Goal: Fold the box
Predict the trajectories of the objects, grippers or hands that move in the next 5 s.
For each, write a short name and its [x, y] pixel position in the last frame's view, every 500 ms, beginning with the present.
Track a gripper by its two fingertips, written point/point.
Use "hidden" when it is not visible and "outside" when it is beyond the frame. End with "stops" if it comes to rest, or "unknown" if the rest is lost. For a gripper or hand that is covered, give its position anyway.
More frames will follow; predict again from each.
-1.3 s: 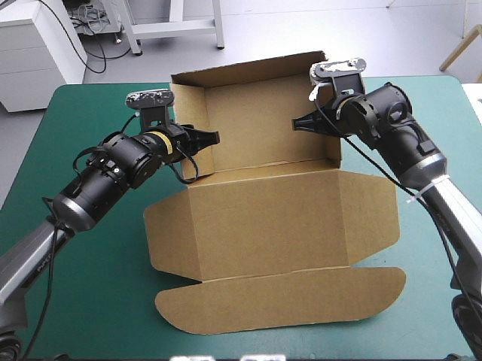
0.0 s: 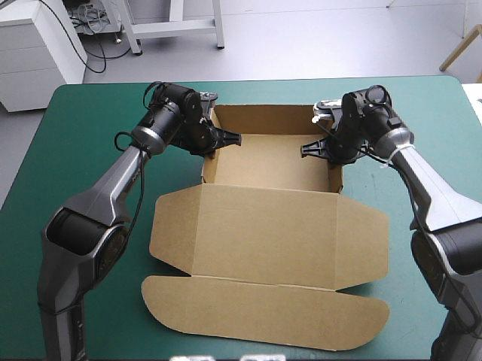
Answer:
brown cardboard box: [269, 232] [269, 233] [270, 235] [270, 235] [270, 235] [270, 235] [270, 235] [270, 235] [269, 236] [321, 213] [393, 187]
left gripper: [208, 150]/[212, 150] [203, 155]/[220, 158] [198, 161]/[228, 166] [193, 150]/[229, 155] [172, 89]/[205, 83] [85, 58]/[123, 73] [49, 165]/[93, 172] [38, 244]/[84, 243] [36, 256]/[83, 255] stops
right gripper: [329, 162]/[334, 162] [316, 167]/[337, 165] [303, 172]/[339, 167] [302, 163]/[342, 158] [325, 124]/[364, 121] [333, 140]/[372, 137] [317, 155]/[357, 152] [311, 168]/[350, 167] [325, 171]/[336, 170] [384, 148]/[390, 147] [453, 120]/[459, 120]

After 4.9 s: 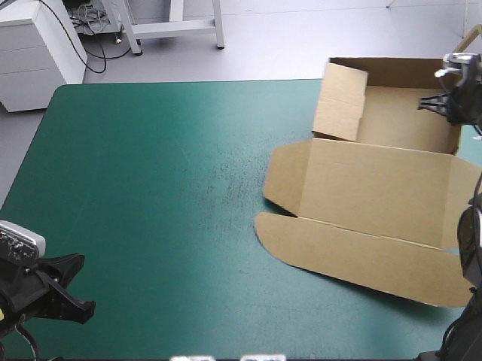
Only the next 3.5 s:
brown cardboard box: [381, 184] [428, 196] [435, 195] stops
left gripper: [36, 256]/[84, 256] [36, 256]/[84, 256] [36, 256]/[83, 256] [37, 258]/[84, 257] [28, 283]/[72, 271] [37, 305]/[76, 283] [47, 305]/[90, 284] [47, 305]/[90, 284]
right gripper: [453, 120]/[459, 120] outside outside [398, 124]/[436, 115] [362, 165]/[399, 148] [388, 220]/[425, 213] [401, 257]/[407, 253] [404, 266]/[410, 262]

